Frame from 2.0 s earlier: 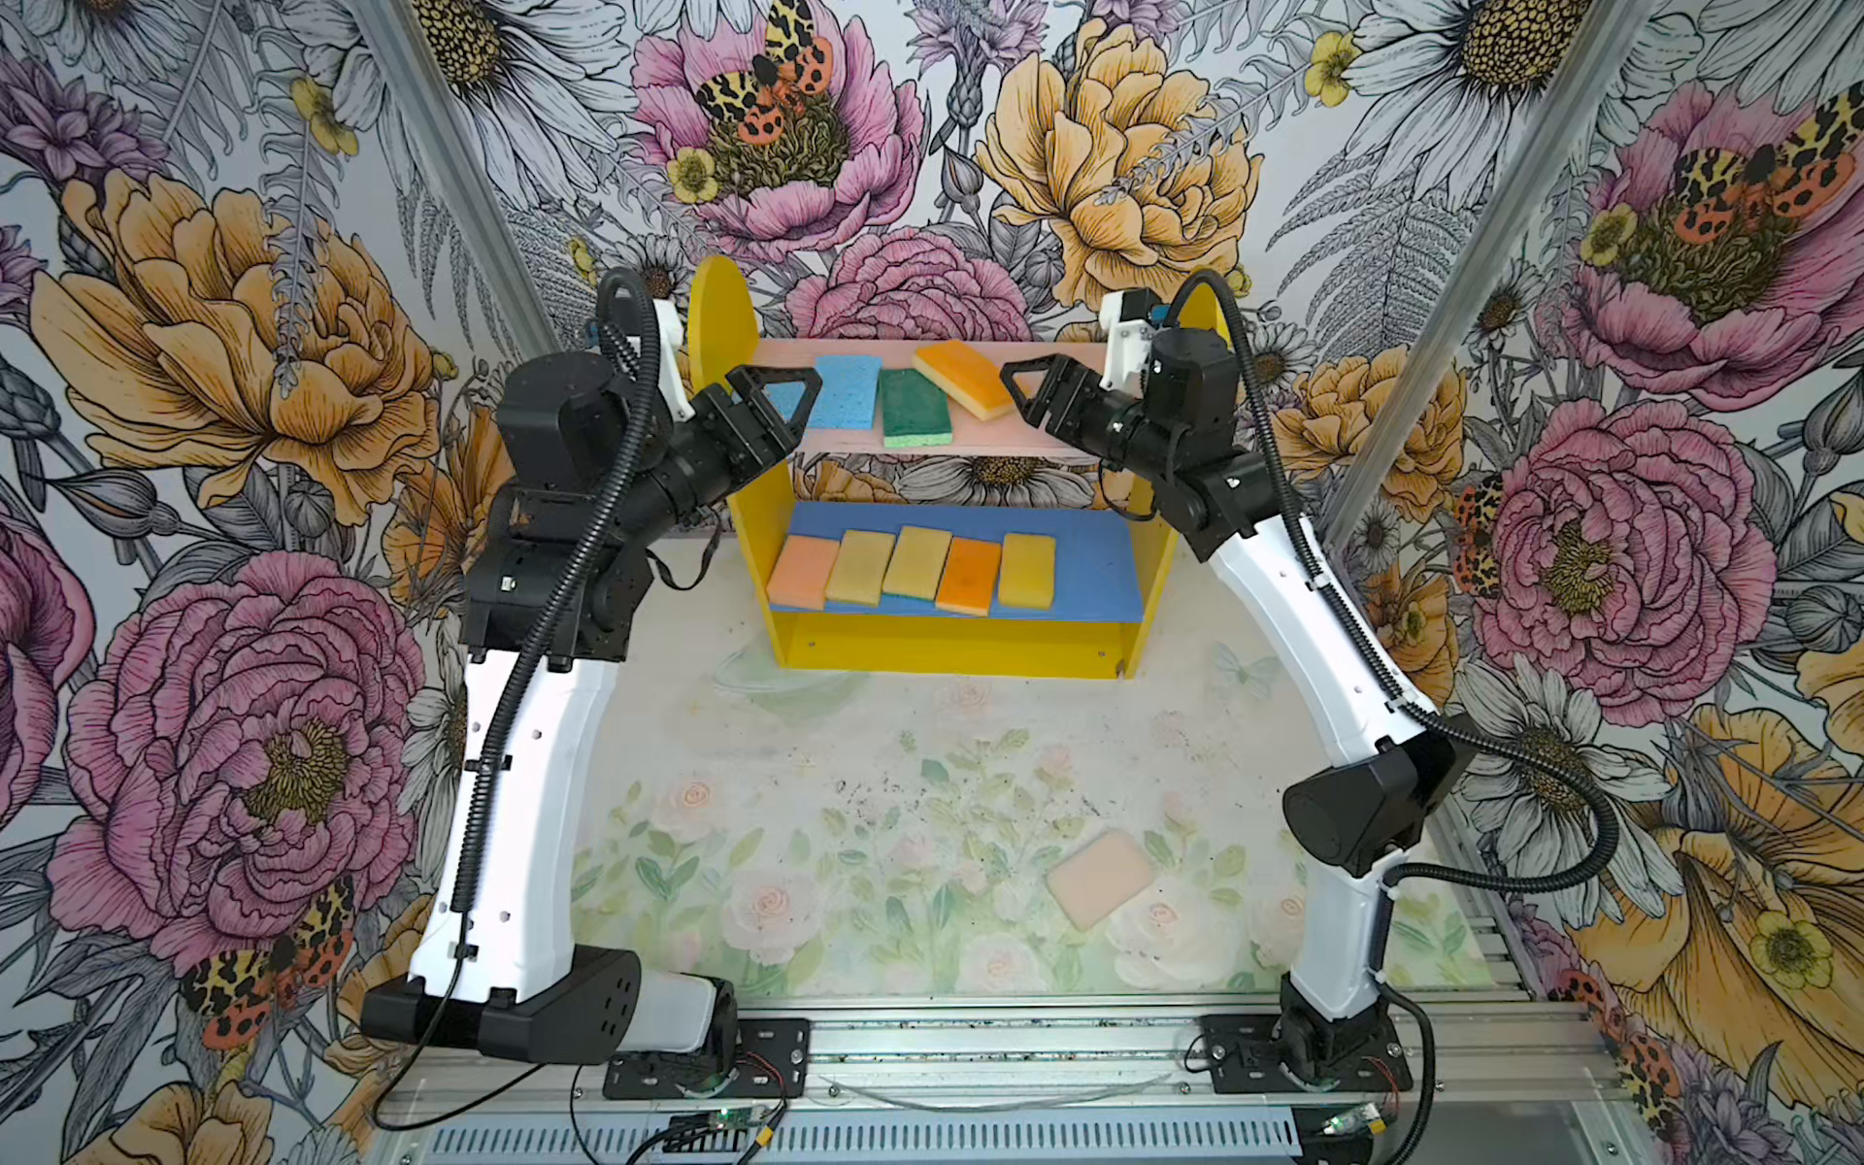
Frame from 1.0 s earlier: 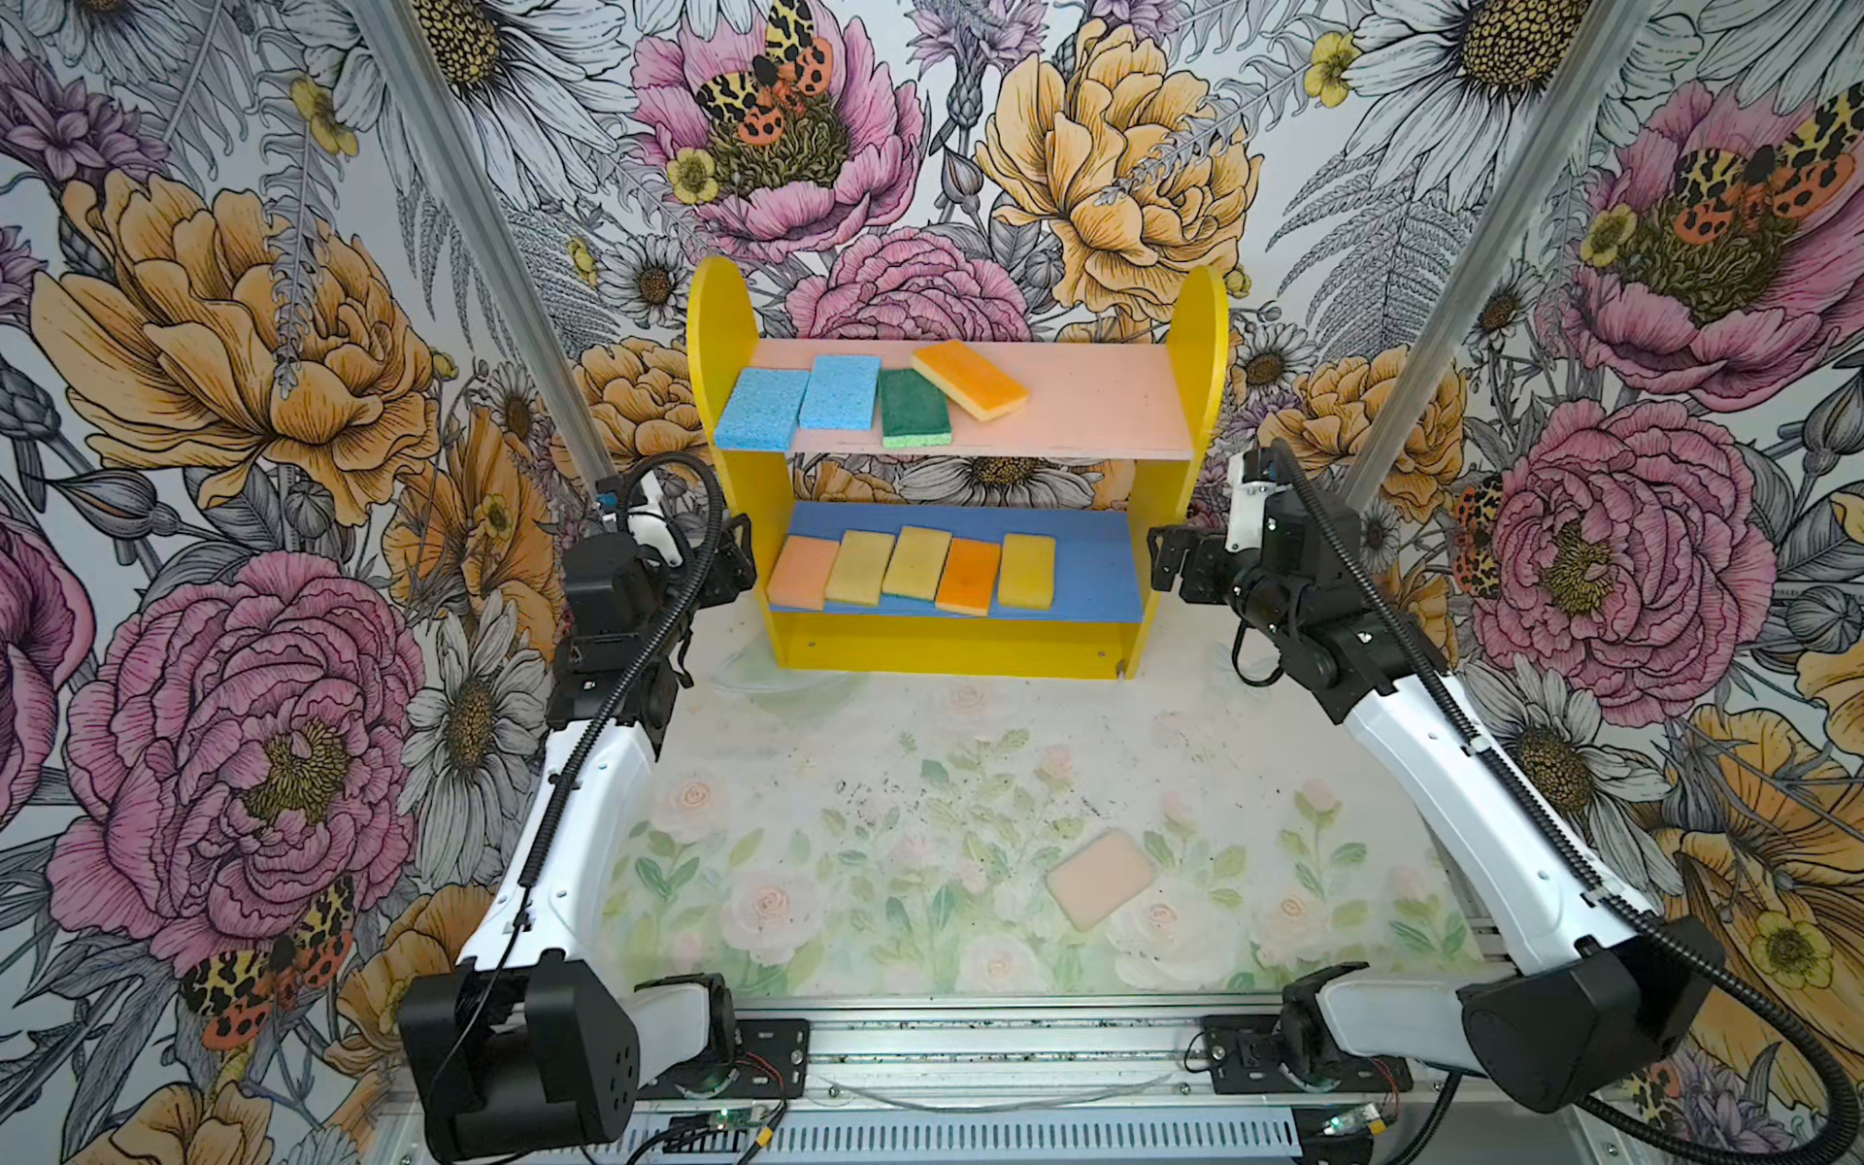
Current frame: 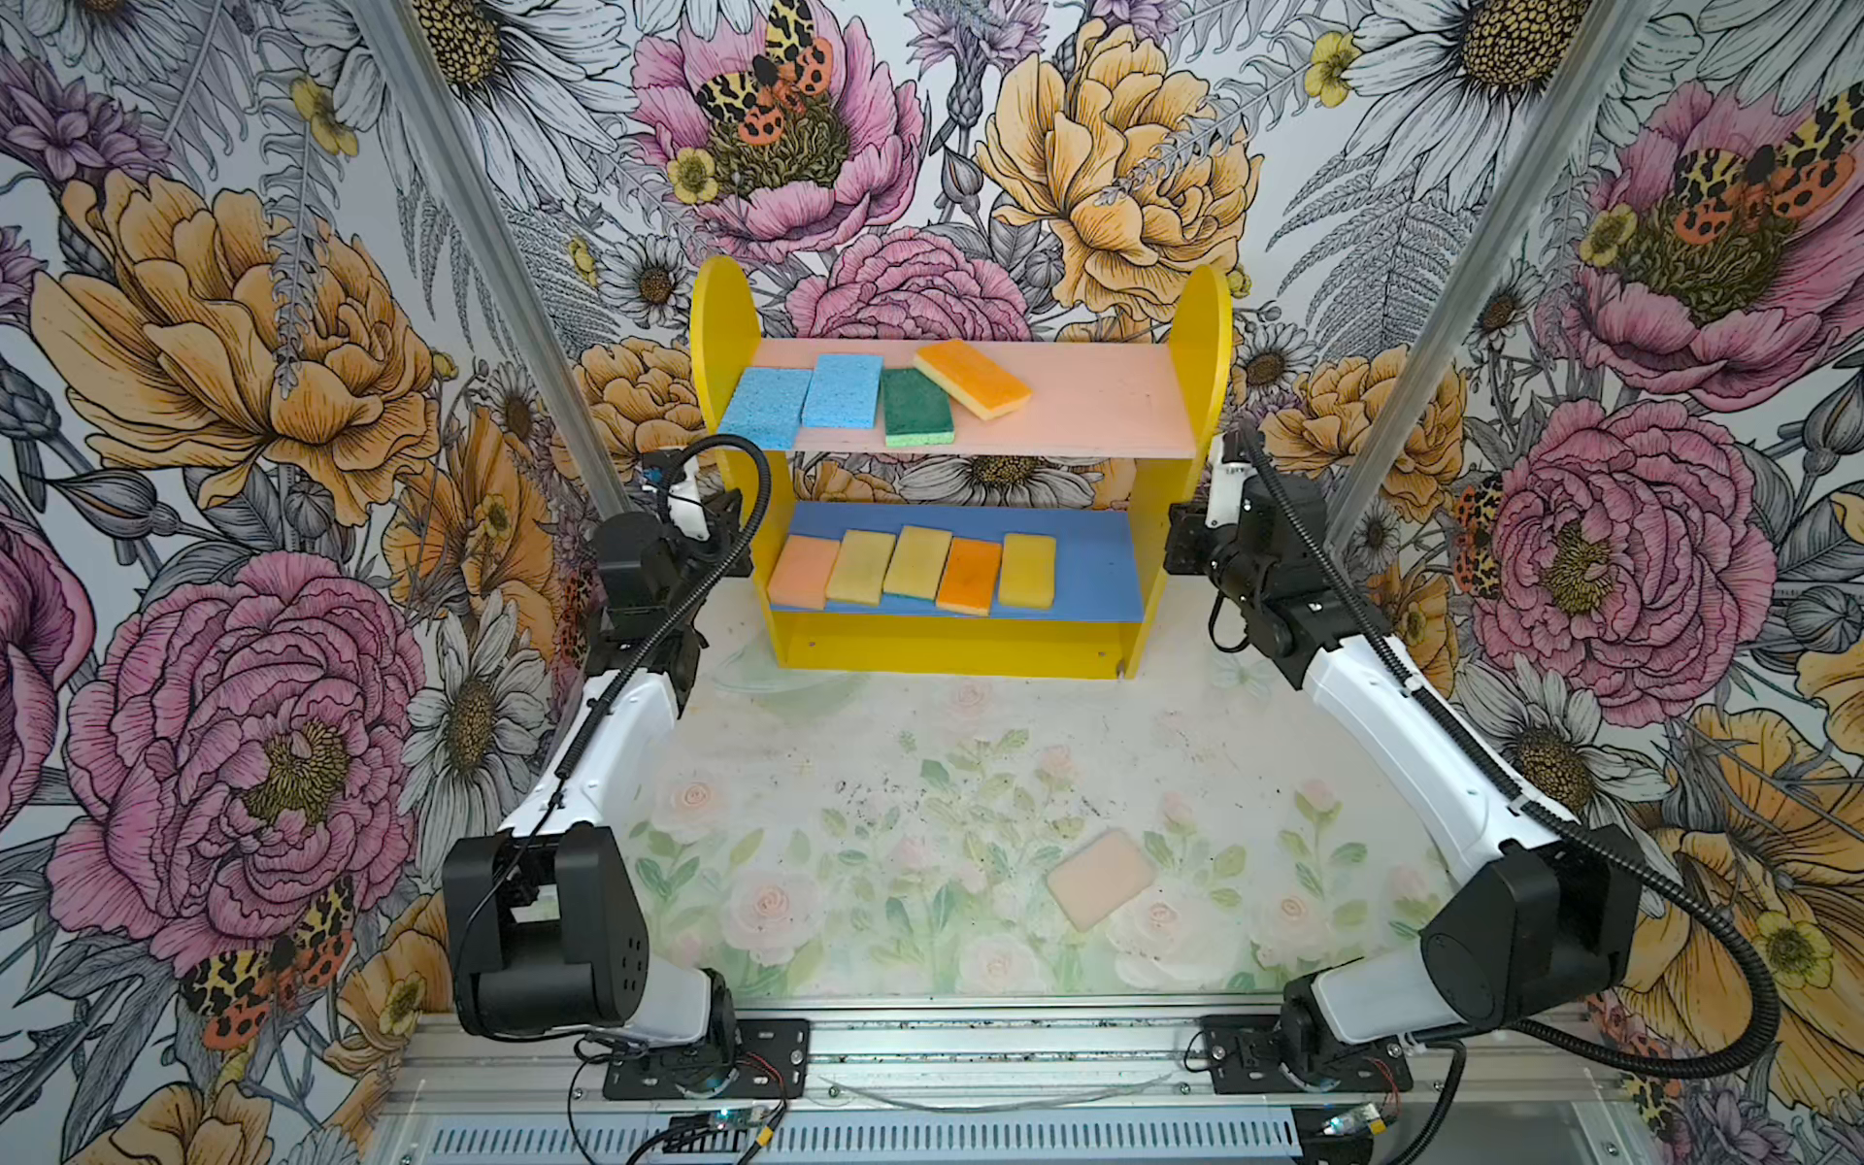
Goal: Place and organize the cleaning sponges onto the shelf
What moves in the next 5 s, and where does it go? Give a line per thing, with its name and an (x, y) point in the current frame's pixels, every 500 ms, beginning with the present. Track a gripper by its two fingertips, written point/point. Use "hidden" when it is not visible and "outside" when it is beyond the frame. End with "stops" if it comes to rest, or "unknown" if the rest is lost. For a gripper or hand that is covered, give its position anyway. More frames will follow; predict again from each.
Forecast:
yellow shelf with pink and blue boards: (958, 492) (976, 514) (1022, 562) (1029, 570) stops
blue sponge: (766, 408) (778, 430) (807, 483) (810, 493) stops
light blue sponge: (842, 390) (857, 412) (891, 463) (896, 473) stops
green sponge: (917, 408) (934, 430) (976, 483) stops
orange sponge: (973, 379) (991, 400) (1037, 449) (1043, 458) (1048, 466) (1048, 466) (1044, 466) (1040, 467) (1035, 463) (1065, 473) (1091, 487)
salmon pink sponge: (801, 571) (815, 593) (842, 647) (845, 656) stops
yellow sponge: (859, 568) (874, 589) (903, 638) (906, 648) stops
yellow sponge: (917, 562) (930, 583) (964, 632) (969, 642) stops
dark orange sponge: (967, 577) (986, 596) (1022, 647) (1027, 656) stops
golden yellow sponge: (1025, 571) (1045, 590) (1084, 641) (1090, 650) stops
robot's left gripper: (736, 493)/(739, 493) (748, 518)/(751, 518) (774, 577)/(776, 577) (756, 602)/(808, 606) (770, 670)/(823, 677) (904, 529)/(957, 531) (921, 485)/(976, 471) (892, 501)/(943, 485) (878, 512)/(928, 496) (858, 522)/(905, 505) (842, 529)/(889, 510)
robot's right gripper: (1177, 507)/(1187, 508) (1196, 522)/(1207, 522) (1255, 584)/(1266, 585) (1247, 609)/(1297, 614) (1228, 593)/(1257, 588) (1074, 436)/(1114, 449) (1077, 464)/(1113, 474) (1081, 479)/(1095, 483) (1088, 476)/(1089, 476) (1154, 450)/(1155, 450) (1134, 497)/(1136, 499)

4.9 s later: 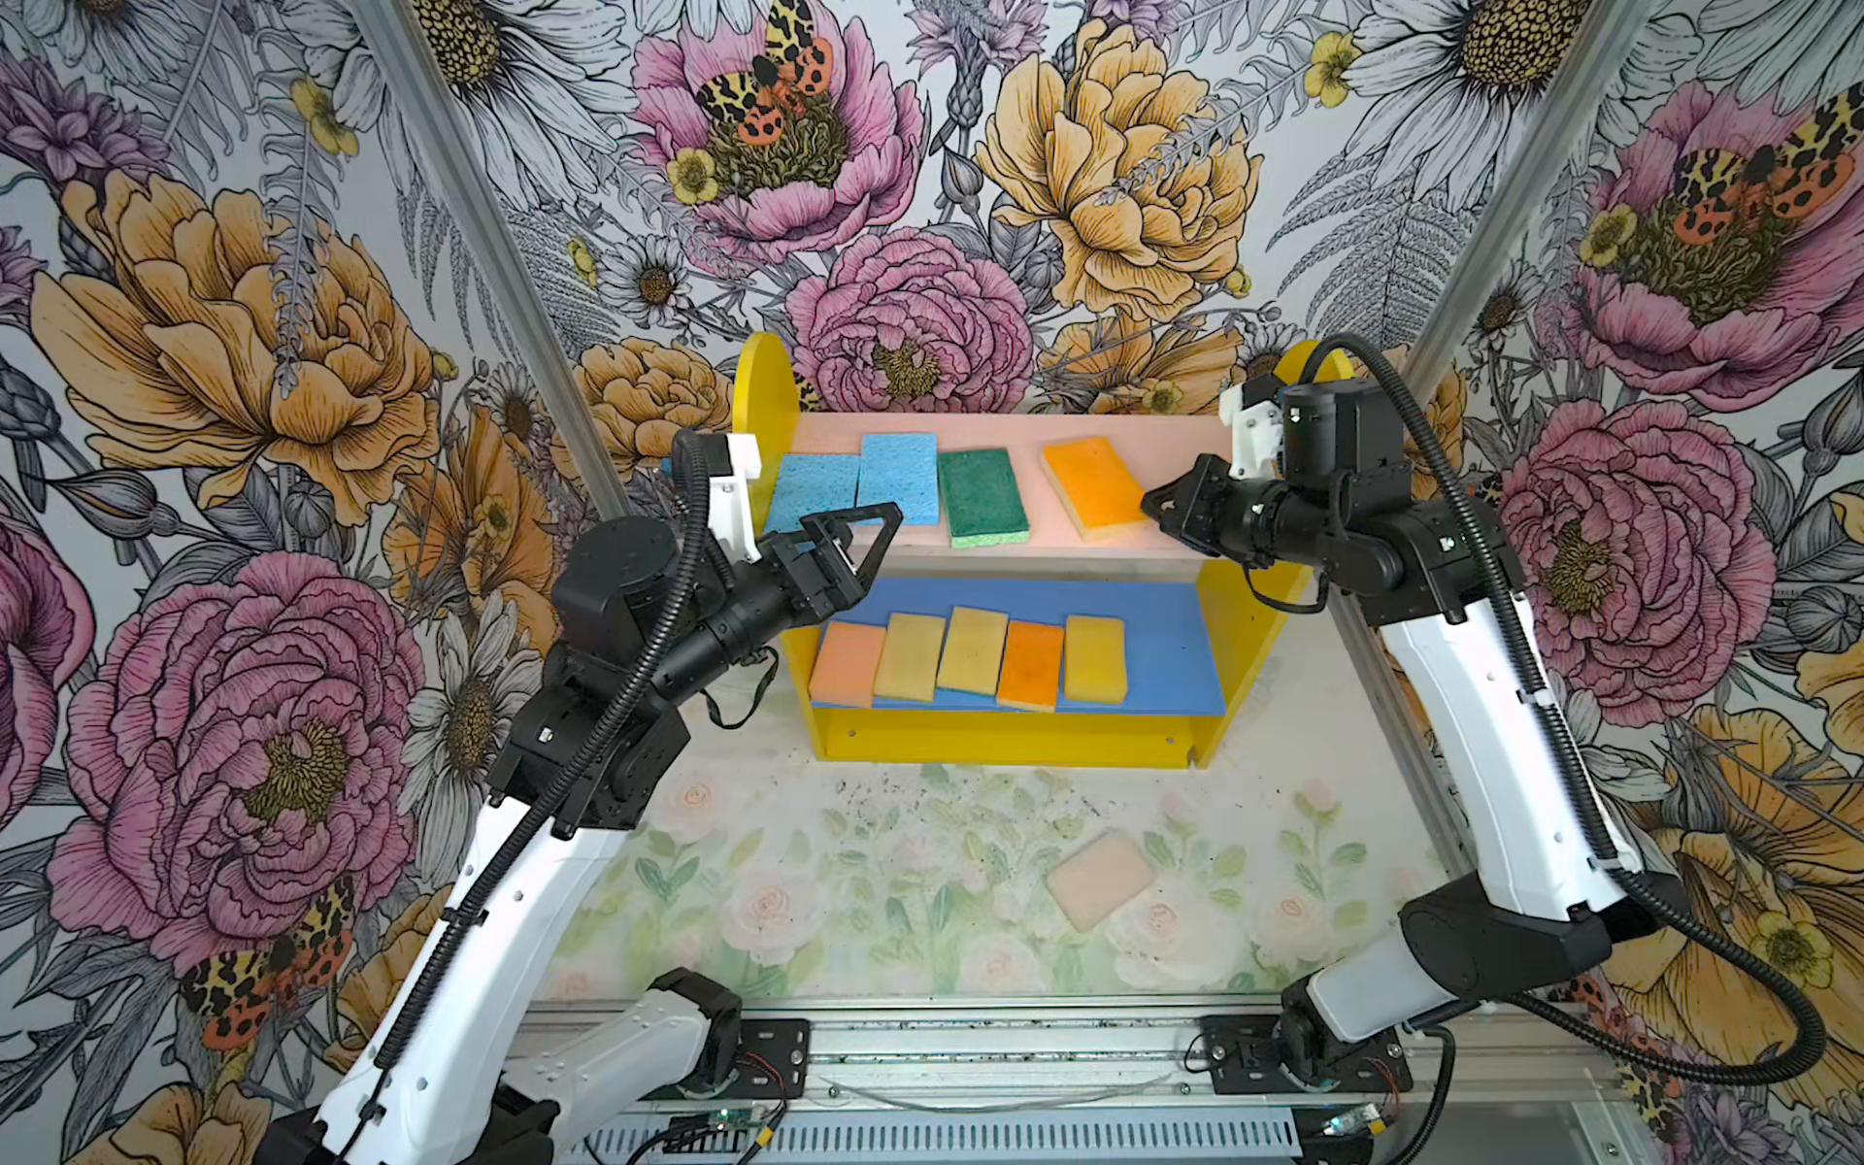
orange sponge: (1095, 486) (1075, 488) (1061, 490) stops
pale pink sponge: (1101, 877) (1101, 877) (1101, 877) (1101, 877) (1101, 877) (1101, 877) (1099, 877) (1081, 865) (1033, 823) (995, 793) (969, 768)
robot's left gripper: (850, 530)/(897, 512) (832, 530)/(879, 509) (823, 534)/(868, 511) (815, 539)/(862, 517) (789, 589)/(836, 585) (917, 804)/(977, 811) (925, 795)/(984, 787) (928, 790)/(985, 782) (969, 804)/(1023, 801) (998, 780)/(1014, 776) (963, 746)/(971, 739)
robot's right gripper: (1146, 501)/(1147, 502) (1102, 485)/(1136, 503) (1071, 494)/(1104, 510) (1084, 498)/(1119, 514) (1137, 575)/(1169, 583) (1145, 874)/(1188, 893) (1113, 889)/(1147, 917) (1102, 873)/(1104, 875) (1038, 792)/(1039, 792) (1024, 780)/(1026, 780) (1016, 779)/(1040, 779)

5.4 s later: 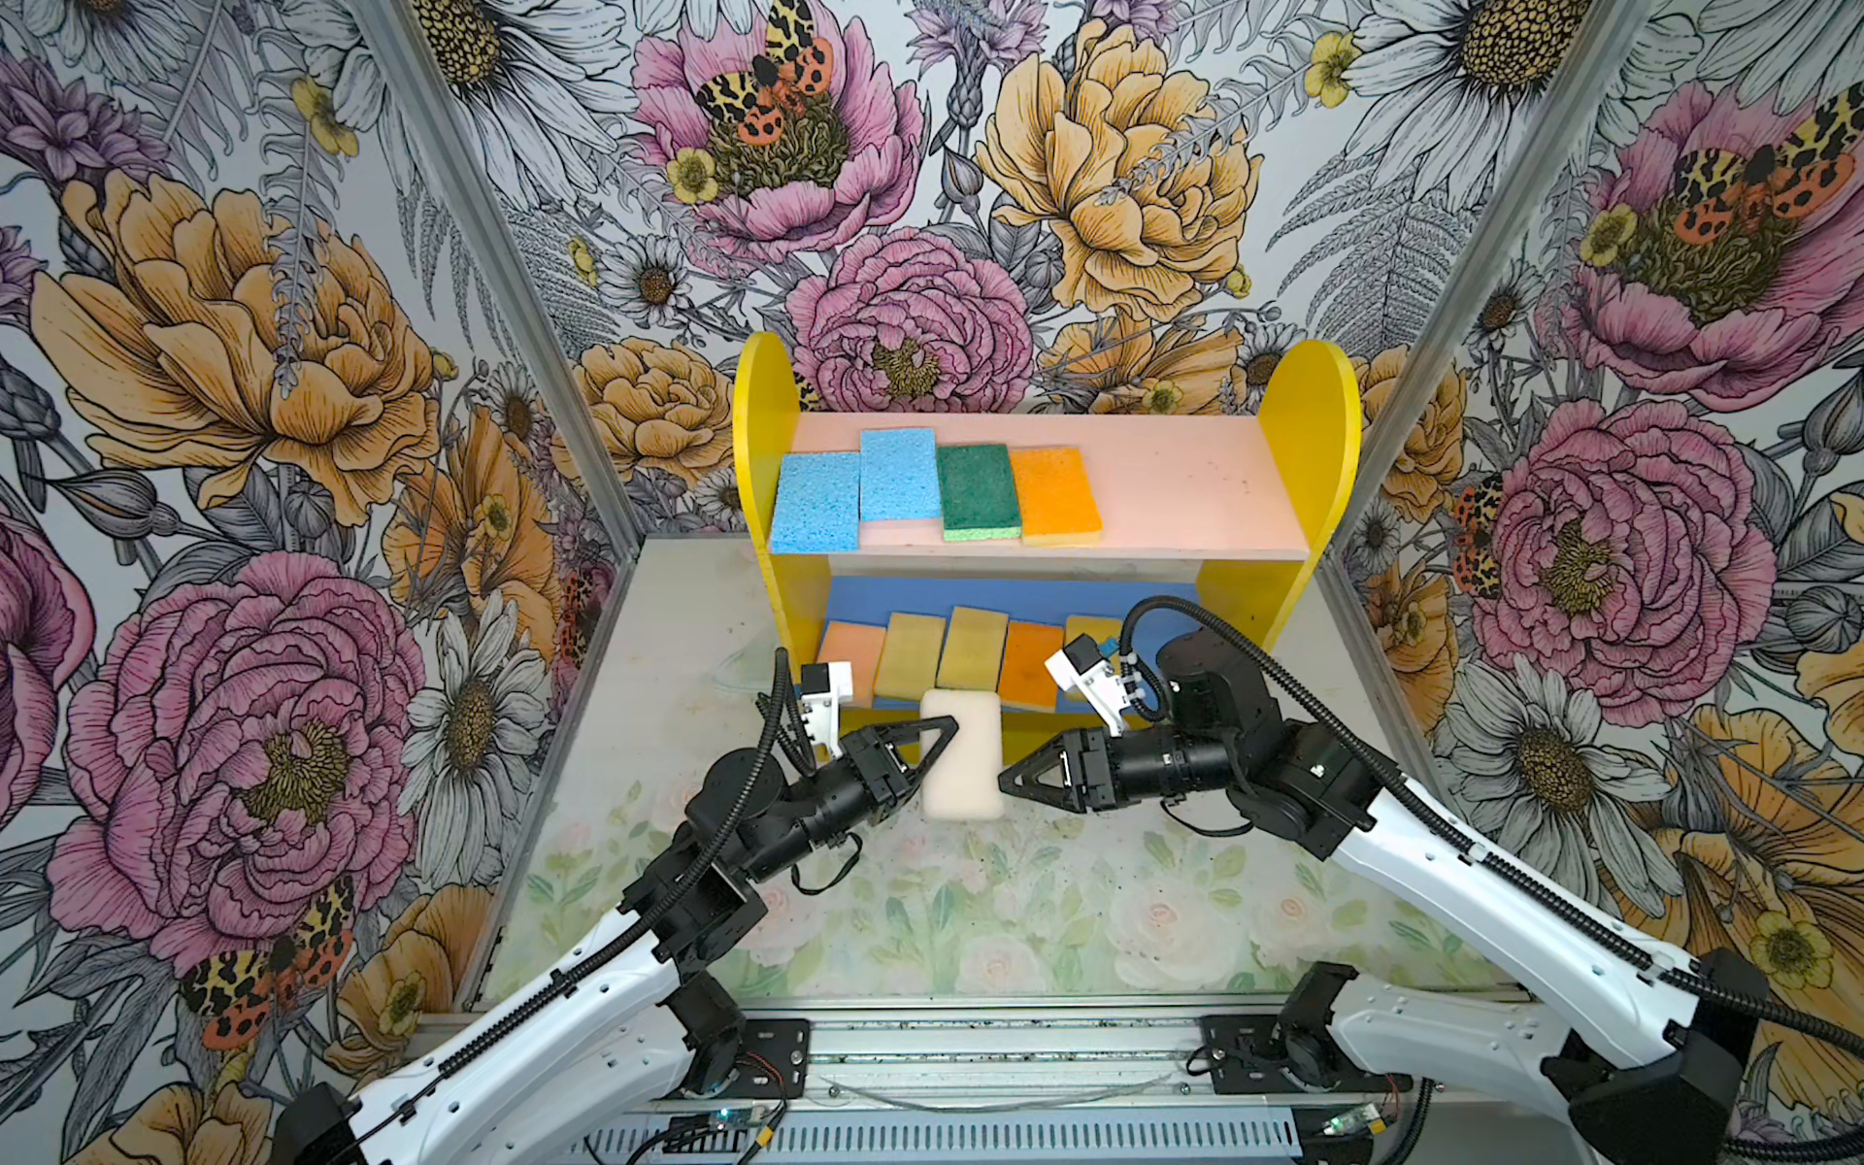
pale pink sponge: (961, 754) (935, 737) (926, 734) (926, 734) (984, 638) (1037, 571) (1087, 523) (1136, 475) stops
robot's left gripper: (953, 730)/(956, 725) (922, 715)/(924, 709) (916, 715)/(918, 708) (915, 716)/(917, 708) (831, 695)/(837, 683) (814, 706)/(835, 703) (812, 706)/(840, 696) (812, 707)/(836, 688) stops
robot's right gripper: (1000, 785)/(1021, 783) (970, 788)/(990, 785) (959, 782)/(973, 781) (966, 775)/(966, 775) (993, 736)/(993, 736) (1136, 552)/(1137, 551) (1182, 551)/(1183, 550) (1172, 525)/(1173, 525) (1162, 517)/(1187, 519) (1165, 501)/(1203, 505) (1154, 495)/(1183, 499)

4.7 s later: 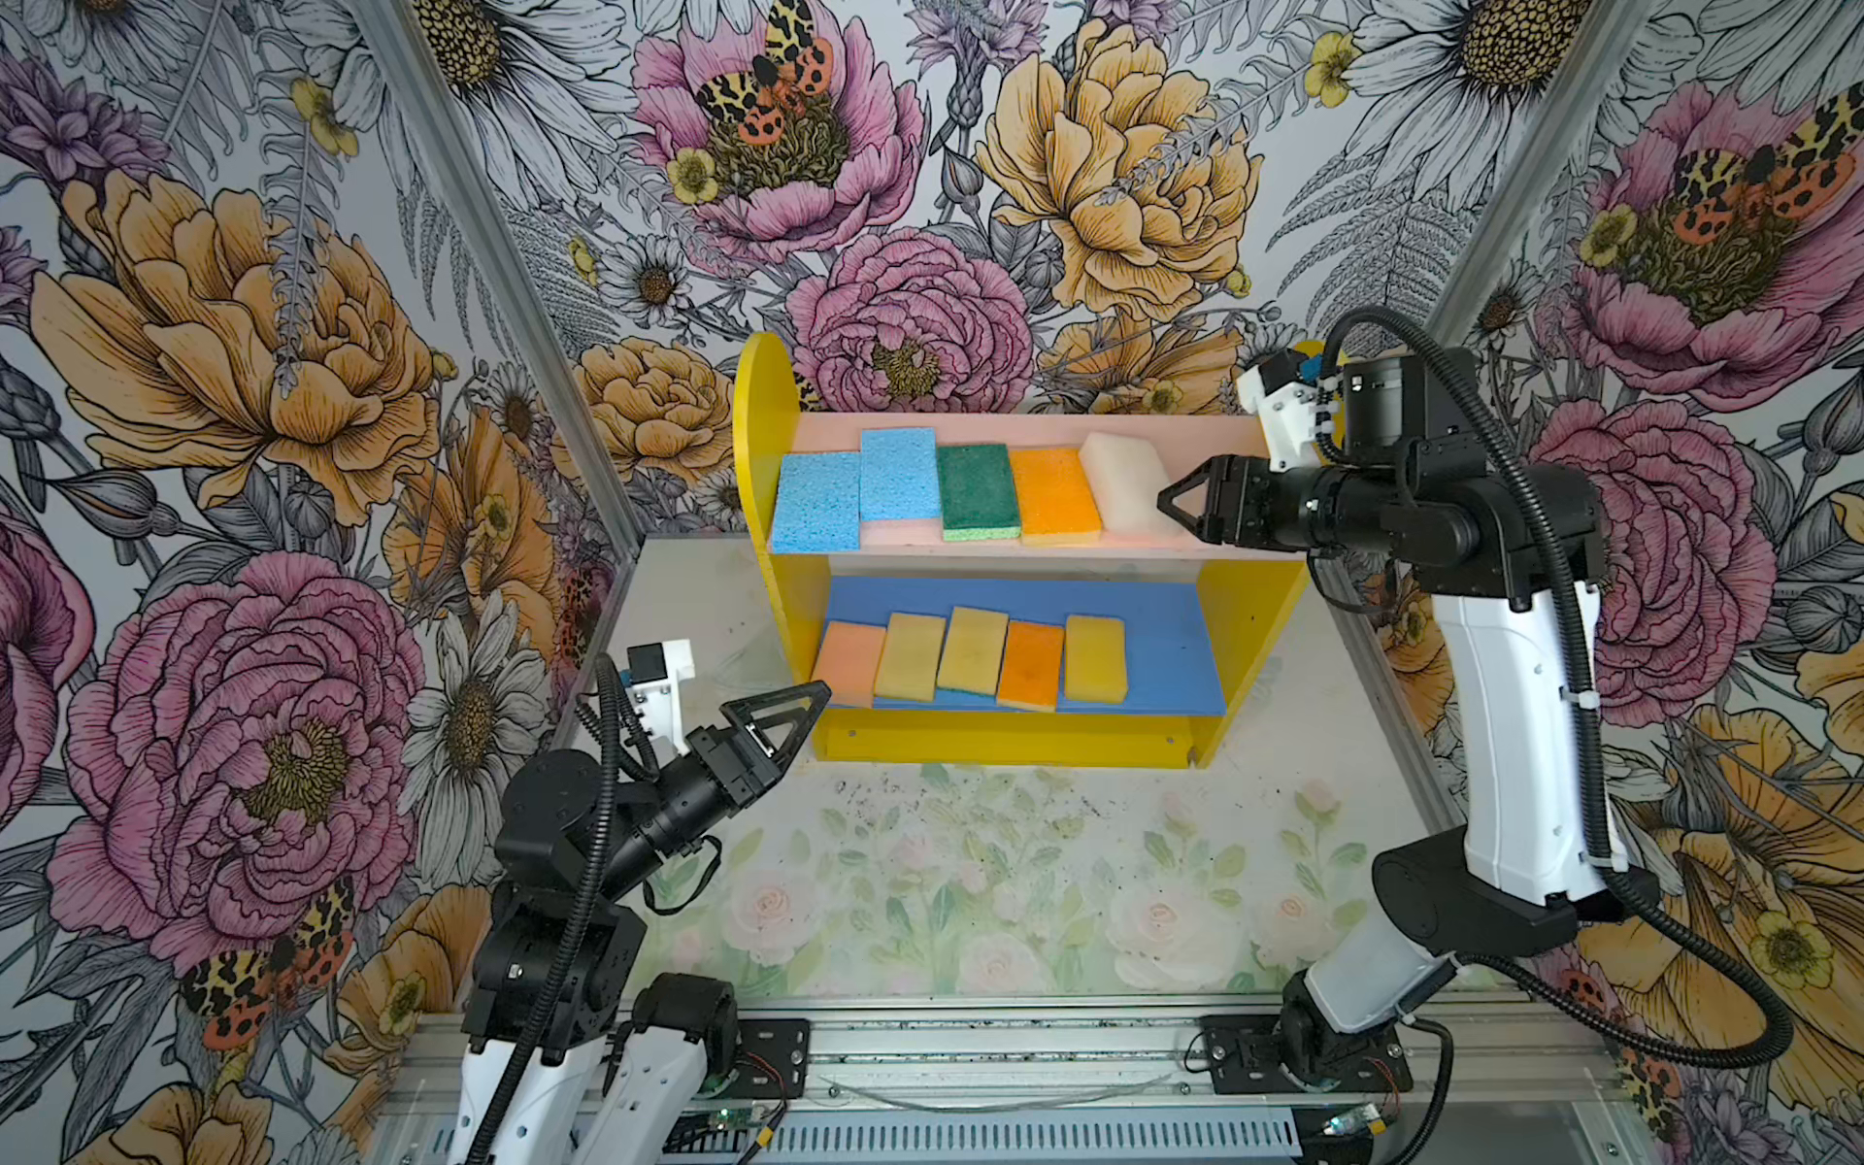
robot's left gripper: (807, 712)/(827, 687) (802, 716)/(822, 691) (802, 719)/(822, 692) (803, 721)/(823, 694) (802, 720)/(822, 693) (801, 720)/(821, 692) (799, 719)/(819, 691) (798, 719)/(818, 691) (792, 716)/(812, 687) (759, 695)/(793, 677) (732, 698)/(782, 676)
robot's right gripper: (1163, 500)/(1207, 505) (1155, 496)/(1169, 498) (1171, 491)/(1172, 491) (1178, 487)/(1179, 487) (1156, 491)/(1185, 500) (1163, 497)/(1175, 501) (1162, 486)/(1198, 497) (1141, 493)/(1174, 506) (1151, 482)/(1214, 503) (1307, 399)/(1397, 419) (1544, 473)/(1637, 550)

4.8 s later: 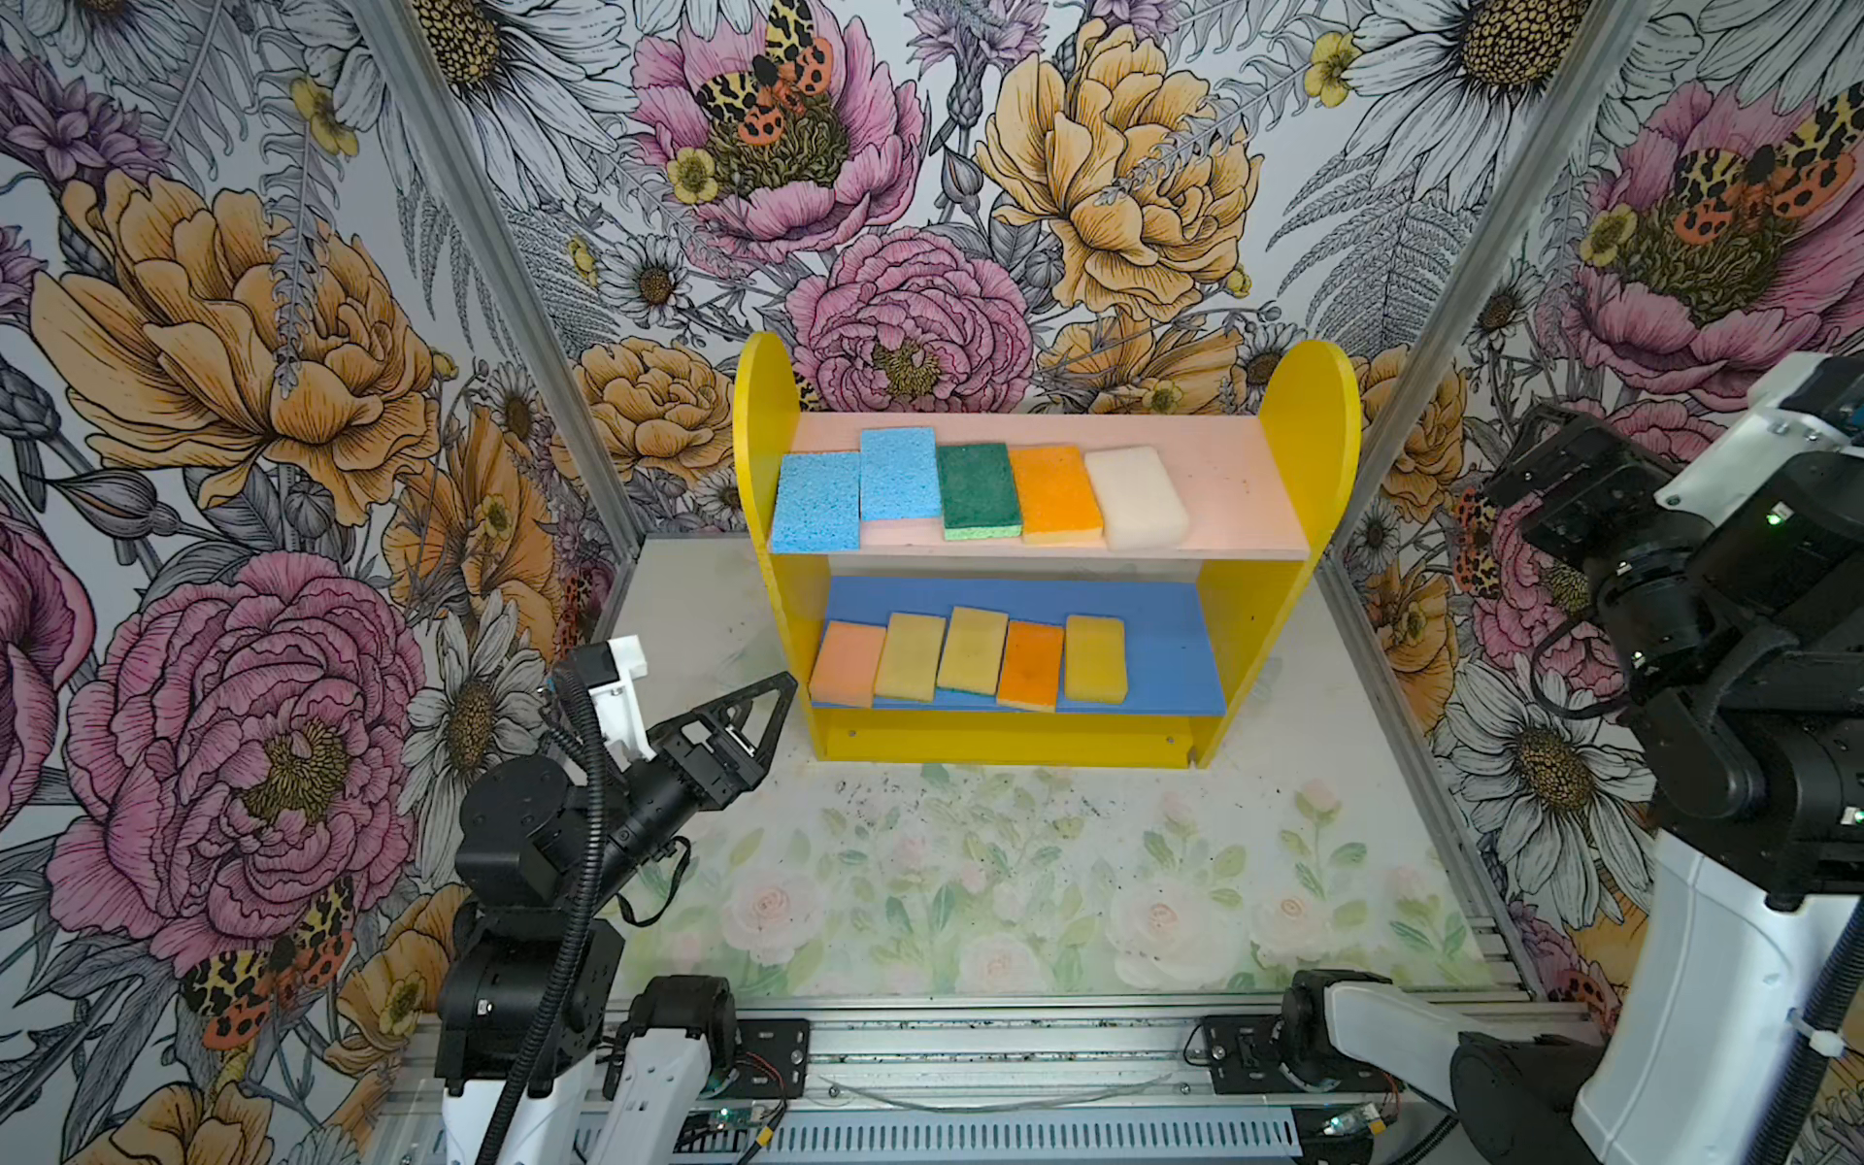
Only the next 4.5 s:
yellow shelf with pink and blue boards: (1034, 577) (1034, 577) (1034, 577) (1026, 577) (960, 571) stops
blue sponge: (815, 501) (815, 501) (815, 501) (807, 501) (744, 490) (740, 489) (740, 489) (745, 489) stops
light blue sponge: (900, 475) (900, 475) (900, 475) (892, 472) (829, 464) (824, 463) (825, 463) (830, 463) stops
green sponge: (979, 492) (979, 492) (979, 492) (970, 489) (905, 484) stops
orange sponge: (1054, 492) (1054, 492) (1054, 492) (1046, 492) (980, 487) stops
pale pink sponge: (1136, 495) (1136, 495) (1136, 495) (1128, 495) (1059, 492) stops
salmon pink sponge: (848, 664) (848, 664) (848, 664) (842, 661) (790, 650) stops
yellow sponge: (909, 655) (909, 655) (909, 655) (903, 655) (854, 647) stops
yellow sponge: (973, 649) (973, 649) (973, 649) (967, 649) (918, 644) stops
dark orange sponge: (1031, 664) (1031, 664) (1031, 664) (1026, 664) (974, 661) stops
golden yellow sponge: (1095, 658) (1095, 658) (1095, 658) (1090, 658) (1038, 656) stops
robot's left gripper: (750, 695)/(792, 677) (693, 704)/(756, 674) (634, 718)/(713, 679) (626, 742)/(687, 693) (632, 719)/(697, 679) (642, 720)/(710, 690) (646, 712)/(714, 686) (670, 693)/(739, 677) stops
robot's right gripper: (1527, 408)/(1643, 473) (1358, 619)/(1420, 680) (1256, 650)/(1316, 694) (1235, 651)/(1303, 682) (1171, 647)/(1238, 663) (1195, 679)/(1265, 683) (1191, 691)/(1261, 689) (1198, 677)/(1268, 676) stops

